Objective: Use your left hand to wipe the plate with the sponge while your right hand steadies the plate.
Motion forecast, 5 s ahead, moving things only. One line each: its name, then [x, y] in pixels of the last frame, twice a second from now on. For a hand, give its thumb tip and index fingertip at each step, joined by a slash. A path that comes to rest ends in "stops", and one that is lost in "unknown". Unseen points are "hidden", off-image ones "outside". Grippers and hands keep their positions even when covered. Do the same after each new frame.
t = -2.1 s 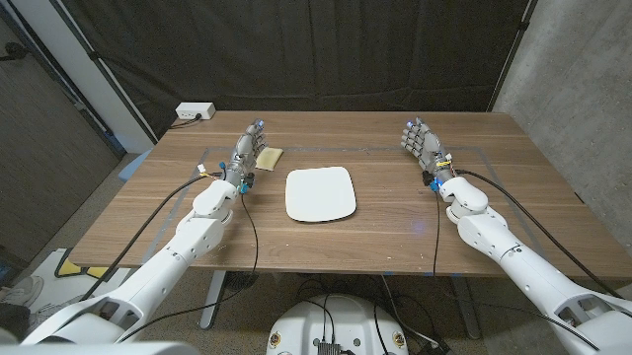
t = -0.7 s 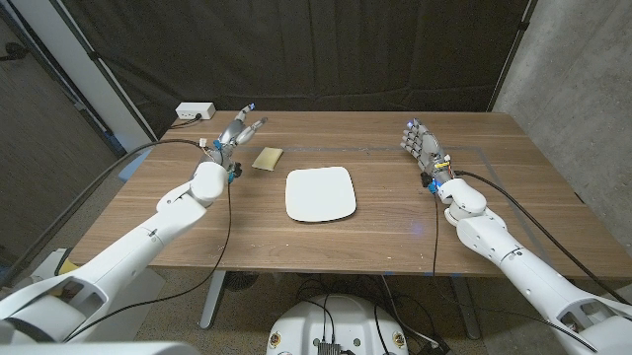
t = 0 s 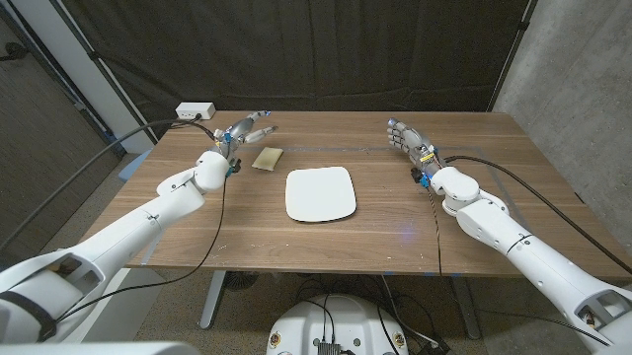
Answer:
yellow sponge: [268, 159] [268, 159] [268, 159] [268, 159] [268, 159] [268, 159] [268, 159] [268, 159] [267, 158] [266, 149] [274, 137]
left robot hand: [276, 127]/[270, 112] [281, 135]/[275, 120] [276, 143]/[272, 128] [274, 149]/[267, 133] [275, 154]/[270, 137] [279, 157]/[276, 141] [281, 160]/[279, 146] [279, 163]/[282, 151] [274, 164]/[278, 155] [273, 155]/[278, 146] [279, 144]/[284, 132]
right robot hand: [398, 123]/[389, 120] [382, 127]/[373, 124] [371, 134]/[362, 133] [367, 138]/[358, 137] [365, 140]/[357, 139] [366, 142]/[357, 141] [367, 142]/[358, 141] [367, 143]/[358, 141] [367, 143]/[358, 141] [364, 144]/[355, 142] [354, 155]/[347, 152]

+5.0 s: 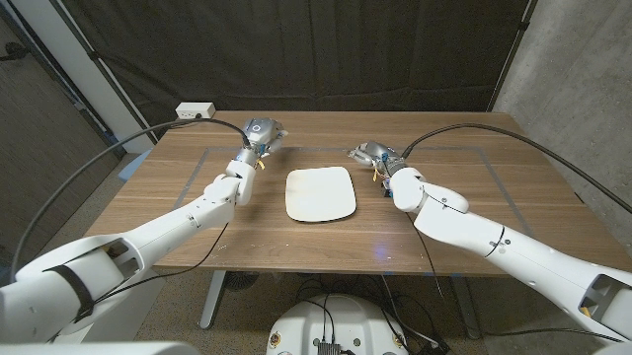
yellow sponge: [274, 137] [283, 131] [289, 129] [293, 131] [298, 138] [303, 151] [305, 163] [304, 171] [304, 179] [305, 187] [306, 189]
left robot hand: [279, 144]/[284, 132] [287, 137]/[293, 124] [290, 135]/[296, 121] [292, 137]/[300, 123] [296, 142]/[305, 128] [300, 154]/[312, 142] [301, 166]/[315, 156] [301, 176]/[315, 166] [301, 185]/[317, 175] stops
right robot hand: [354, 155]/[347, 152] [342, 176]/[336, 171] [340, 185]/[335, 180] [340, 192]/[334, 185] stops

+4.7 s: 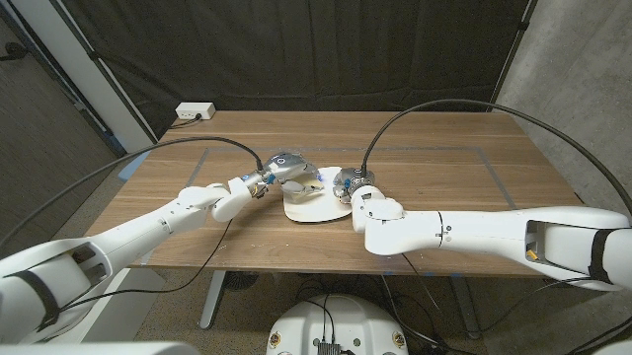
yellow sponge: [306, 189] [306, 189] [306, 188] [303, 185] [301, 183] [308, 187] [315, 196] [318, 200] [312, 188] [306, 177] [310, 179]
left robot hand: [303, 190]/[321, 178] [304, 185]/[318, 174] [304, 187]/[317, 177] [302, 189]/[315, 180] [300, 188]/[313, 180] [306, 193]/[317, 186] [312, 202]/[322, 196] [314, 205]/[324, 201] [308, 195]/[318, 190] [301, 185]/[312, 178] [306, 187]/[317, 181]

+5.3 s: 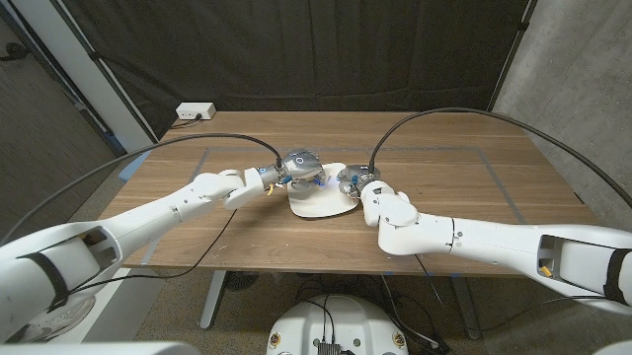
yellow sponge: [313, 180] [320, 178] [325, 175] [321, 179] [317, 184] [317, 175] [316, 153] [308, 140] [291, 131] [278, 141] [278, 160]
left robot hand: [310, 187]/[321, 182] [316, 187]/[327, 182] [320, 183]/[333, 178] [315, 188]/[328, 183] [311, 192]/[323, 188] [310, 183]/[322, 177] [310, 167]/[322, 156] [303, 155]/[313, 144] [288, 144]/[295, 132] [276, 142]/[281, 132] [273, 142]/[275, 129]
right robot hand: [345, 188]/[338, 177] [346, 188]/[339, 178] [347, 188]/[340, 178] [346, 188]/[339, 178] [345, 188]/[339, 178] [346, 187]/[339, 177] [339, 175]/[334, 165] [334, 161]/[333, 151] [338, 143]/[339, 134] [352, 134]/[353, 125] [365, 133]/[365, 124]

